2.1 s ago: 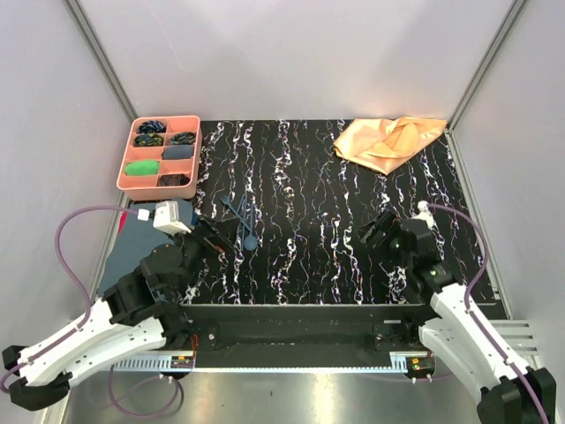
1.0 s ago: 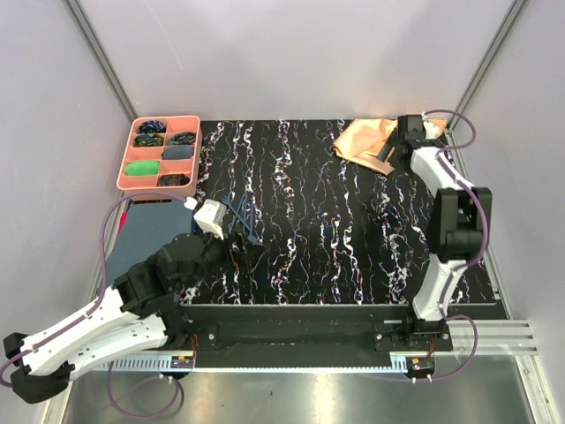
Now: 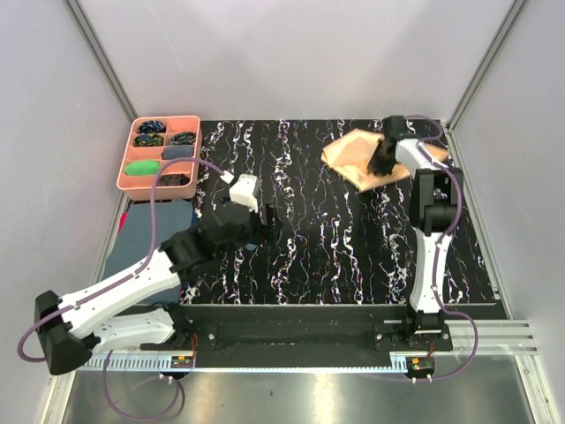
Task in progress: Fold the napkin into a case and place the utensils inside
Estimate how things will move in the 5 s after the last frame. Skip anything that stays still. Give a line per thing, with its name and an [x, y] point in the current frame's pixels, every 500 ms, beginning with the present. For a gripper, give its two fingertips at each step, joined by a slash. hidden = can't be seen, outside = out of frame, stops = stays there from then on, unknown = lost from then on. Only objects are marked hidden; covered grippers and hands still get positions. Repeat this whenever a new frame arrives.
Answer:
orange cloth napkin: [378, 159] [351, 238] [344, 238] [344, 238] [344, 238] [346, 238] [343, 218] [329, 223] [340, 157] [341, 170] [348, 208]
robot's left gripper: [256, 218]/[282, 223] [270, 214]/[298, 218] [281, 233]/[299, 235] [288, 239]/[300, 239] [293, 240]/[297, 239] [294, 228]/[294, 228] [273, 180]/[273, 180] [252, 140]/[252, 140] [264, 74]/[264, 74] [263, 168]/[263, 168] [265, 239]/[275, 236]
robot's right gripper: [368, 175]/[371, 176] [345, 226]/[369, 238] [368, 245]/[390, 262] [372, 244]/[390, 257] [374, 243]/[389, 253] [384, 237]/[384, 237] [404, 200]/[404, 200] [418, 170]/[418, 170] [413, 95]/[413, 95] [405, 199]/[407, 200] [391, 230]/[412, 252]

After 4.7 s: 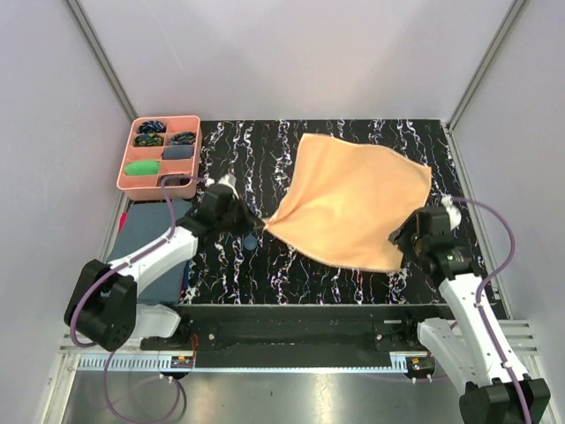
orange cloth napkin: [350, 203] [345, 213] [341, 220] [345, 214] [350, 208] stops
robot's left gripper: [263, 222]/[263, 222] [254, 238]/[271, 234] [289, 217]/[303, 215] [302, 232]/[317, 230] [314, 235]/[333, 235] [278, 248]/[299, 250] [273, 248]/[293, 251] [266, 247]/[286, 250] [255, 254]/[278, 253] [253, 261]/[273, 259] [258, 259]/[273, 256]
robot's right gripper: [391, 235]/[404, 245] [394, 204]/[416, 225] [394, 193]/[415, 212] [394, 188]/[415, 203] [391, 173]/[413, 186] [402, 217]/[424, 236] [432, 253]/[441, 274] [426, 259]/[435, 278] [426, 262]/[426, 263] [424, 258]/[424, 258] [422, 254]/[425, 259]

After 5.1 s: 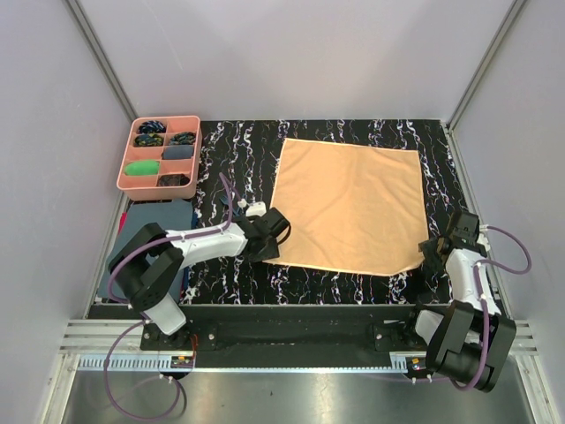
orange cloth napkin: [349, 208] [350, 208] [350, 208] [350, 208] [350, 208] [350, 208] [349, 209] [344, 213] [346, 211] [329, 232] [330, 218]
robot's left gripper: [258, 259]/[271, 256] [267, 257]/[268, 256] [270, 250]/[270, 250] [270, 245]/[270, 245] [260, 258]/[275, 259] [261, 258]/[275, 256] [265, 259]/[276, 258] [265, 260]/[265, 260] [275, 207]/[275, 207] [275, 216]/[275, 216] [283, 235]/[283, 235]
robot's right gripper: [421, 251]/[426, 262] [416, 250]/[429, 278] [413, 263]/[423, 284] [420, 271]/[428, 289] [424, 273]/[426, 277] [422, 272]/[422, 272] [422, 268]/[422, 268] [422, 263]/[422, 263] [437, 208]/[437, 208] [403, 244]/[409, 255] [358, 234]/[368, 243]

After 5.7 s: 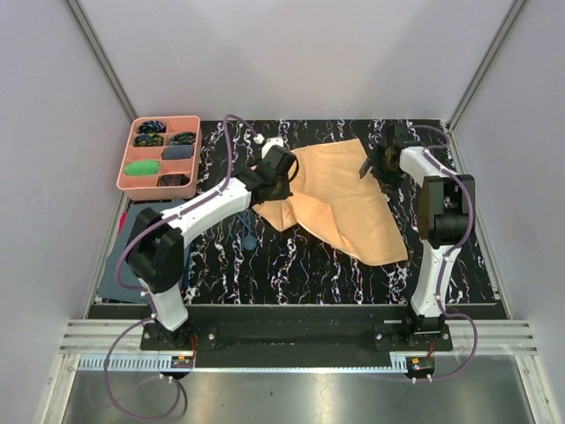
orange cloth napkin: [332, 200] [330, 200] [330, 201] [330, 200] [328, 200] [371, 204] [372, 240] [354, 226] [347, 200] [342, 181] [339, 185]
robot's left gripper: [283, 193]/[283, 193] [287, 217]/[287, 217] [283, 221]/[283, 221] [283, 222]/[283, 222] [280, 217]/[280, 217] [278, 166]/[278, 166] [244, 161]/[244, 161] [280, 134]/[280, 134] [284, 131]/[284, 131] [274, 154]/[274, 154] [266, 177]/[266, 177]
robot's right gripper: [363, 179]/[383, 191] [401, 247]/[419, 265] [401, 252]/[409, 261] [402, 254]/[409, 262] [408, 250]/[408, 250] [500, 182]/[500, 182] [519, 217]/[519, 217] [459, 157]/[459, 157] [434, 150]/[434, 150] [420, 181]/[420, 181] [408, 208]/[408, 208]

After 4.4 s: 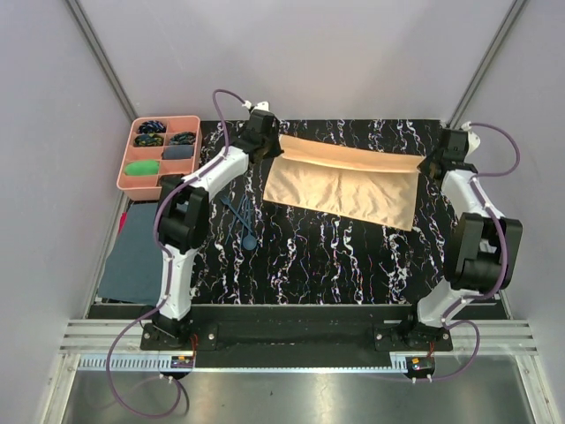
orange cloth napkin: [343, 180] [340, 184] [339, 185] [338, 188] [338, 191] [339, 195] [342, 198] [342, 202] [342, 206] [342, 209] [341, 213]
robot's left gripper: [278, 149]/[278, 149] [266, 170]/[266, 170] [268, 180]/[268, 180] [266, 189]/[266, 189] [264, 197]/[264, 197] [270, 202]/[270, 202] [278, 193]/[278, 193] [274, 205]/[274, 205] [273, 210]/[273, 210] [272, 227]/[272, 227] [271, 223]/[271, 223]
robot's right gripper: [426, 170]/[426, 170] [408, 207]/[408, 207] [408, 209]/[408, 209] [409, 213]/[409, 213] [410, 216]/[410, 216] [410, 223]/[410, 223] [415, 228]/[415, 228] [420, 221]/[420, 221] [420, 227]/[420, 227] [419, 234]/[419, 234] [422, 232]/[422, 232]

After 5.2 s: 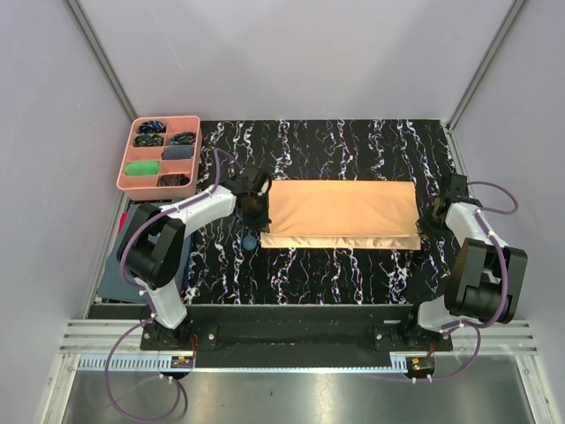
robot's left gripper: [268, 230]/[268, 230] [267, 239]/[267, 239] [268, 241]/[268, 241] [267, 236]/[267, 236] [256, 242]/[267, 241] [257, 238]/[267, 237] [259, 247]/[265, 246] [275, 229]/[280, 229] [282, 232]/[288, 233] stops
robot's right gripper: [422, 234]/[422, 234] [418, 246]/[418, 246] [419, 246]/[419, 246] [419, 246]/[419, 246] [414, 244]/[421, 252] [414, 233]/[424, 246] [411, 246]/[414, 251] [421, 214]/[440, 231] [418, 220]/[432, 228] [413, 224]/[425, 229] [419, 225]/[420, 225]

